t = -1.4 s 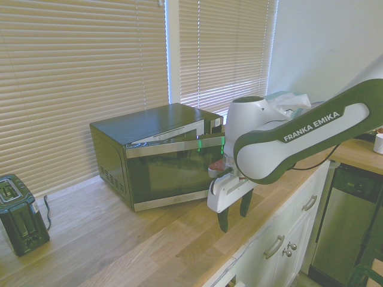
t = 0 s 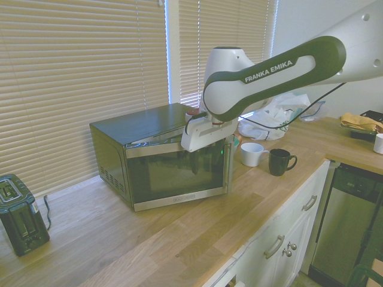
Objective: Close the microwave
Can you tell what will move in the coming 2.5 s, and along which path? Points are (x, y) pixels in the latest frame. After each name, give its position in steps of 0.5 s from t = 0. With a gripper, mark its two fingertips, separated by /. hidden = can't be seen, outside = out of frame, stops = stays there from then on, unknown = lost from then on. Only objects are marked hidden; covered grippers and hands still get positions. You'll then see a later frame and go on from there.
microwave door: (180, 172) (177, 167) (174, 163) stops
robot gripper: (195, 174)/(214, 164) (191, 163)/(209, 154) (188, 152)/(204, 143) (185, 146)/(202, 138) (185, 152)/(202, 143) (186, 161)/(203, 151)

